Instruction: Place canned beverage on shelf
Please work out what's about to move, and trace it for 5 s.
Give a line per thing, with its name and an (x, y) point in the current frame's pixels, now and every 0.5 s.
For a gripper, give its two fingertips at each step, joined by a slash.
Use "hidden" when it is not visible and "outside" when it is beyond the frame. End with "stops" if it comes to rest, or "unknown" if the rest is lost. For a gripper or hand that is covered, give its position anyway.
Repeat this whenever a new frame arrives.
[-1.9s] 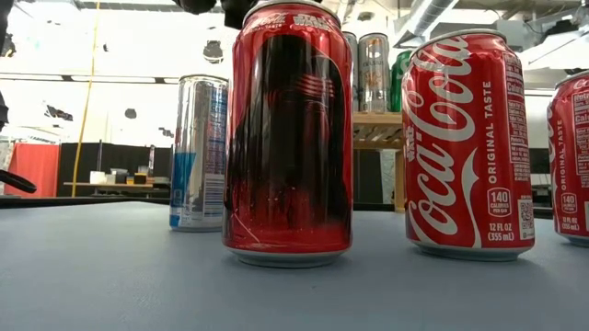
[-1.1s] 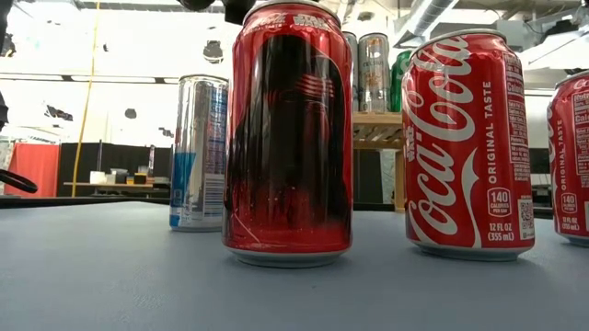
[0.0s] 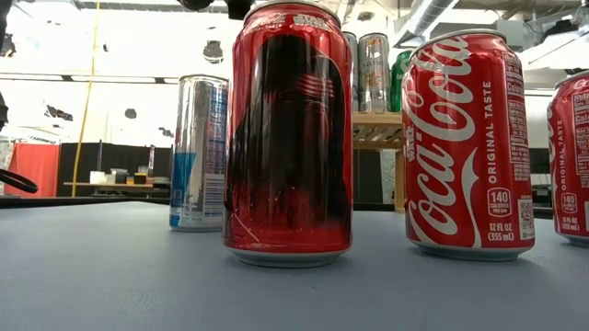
robot's left gripper: outside outside outside outside outside outside outside (295, 3)/outside outside (195, 100)/(196, 93) (190, 152)/(189, 142)

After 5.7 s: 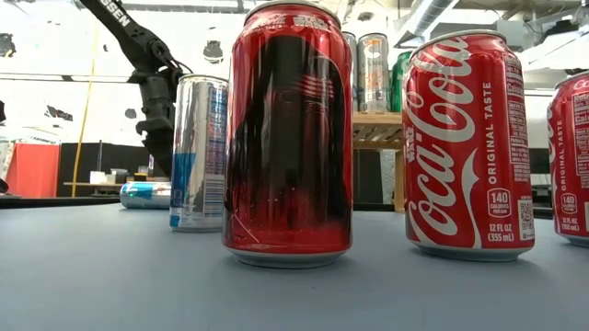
blue and silver Red Bull can: (154, 195) (152, 195) (148, 192) (163, 160) (203, 90) (235, 33) hidden hidden hidden hidden hidden
robot's left gripper: (182, 175)/(174, 173) (179, 194)/(170, 190) (171, 203)/(167, 197) (182, 170)/(184, 164) (201, 69)/(210, 60) (246, 23)/(251, 8) (287, 62)/(292, 48) (303, 78)/(309, 67) (304, 89)/(310, 79) (305, 91)/(311, 81) (310, 97)/(314, 85)

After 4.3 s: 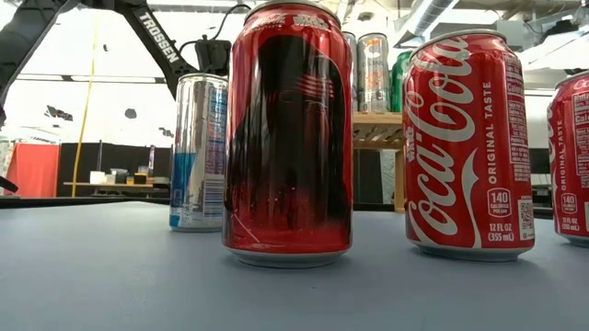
robot's left gripper: (304, 91)/(310, 81) (313, 93)/(317, 82) (312, 98)/(317, 87) (313, 95)/(314, 84) (309, 101)/(311, 87) (307, 106)/(309, 90) (306, 105)/(308, 87) (286, 110)/(291, 94) (275, 110)/(284, 106) (293, 102)/(294, 101) (304, 100)/(304, 100)

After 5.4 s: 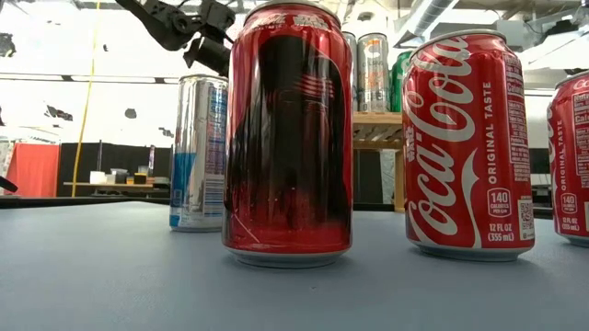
robot's left gripper: (284, 91)/(284, 91) (299, 94)/(299, 94) (303, 94)/(303, 94) (290, 78)/(290, 78) (315, 79)/(315, 79) (316, 94)/(316, 94) (317, 89)/(317, 89) (313, 93)/(313, 93) (283, 40)/(285, 39) (295, 66)/(303, 59) (289, 66)/(299, 62)

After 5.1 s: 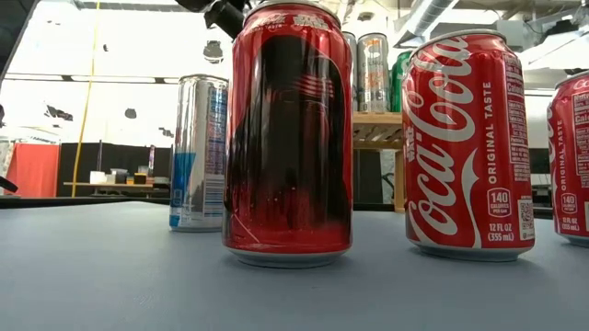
robot's left gripper: (283, 69)/(295, 66) (289, 60)/(290, 47) (298, 68)/(295, 57) (302, 73)/(299, 62) (307, 77)/(303, 64) (312, 84)/(308, 71) (312, 84)/(309, 75) (307, 87)/(305, 79) (303, 94)/(302, 85) (303, 88)/(303, 80) (303, 95)/(304, 88)

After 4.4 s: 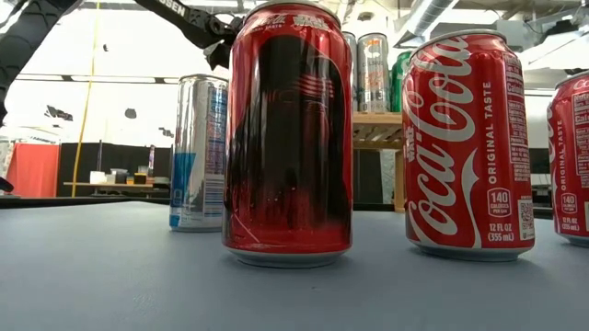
robot's left gripper: (301, 88)/(301, 80) (304, 92)/(305, 85) (296, 89)/(298, 83) (298, 88)/(301, 81) (301, 88)/(306, 81) (300, 90)/(304, 83) (301, 87)/(304, 80) (303, 85)/(306, 77) (297, 86)/(300, 74) (290, 95)/(294, 86) (295, 91)/(296, 82)

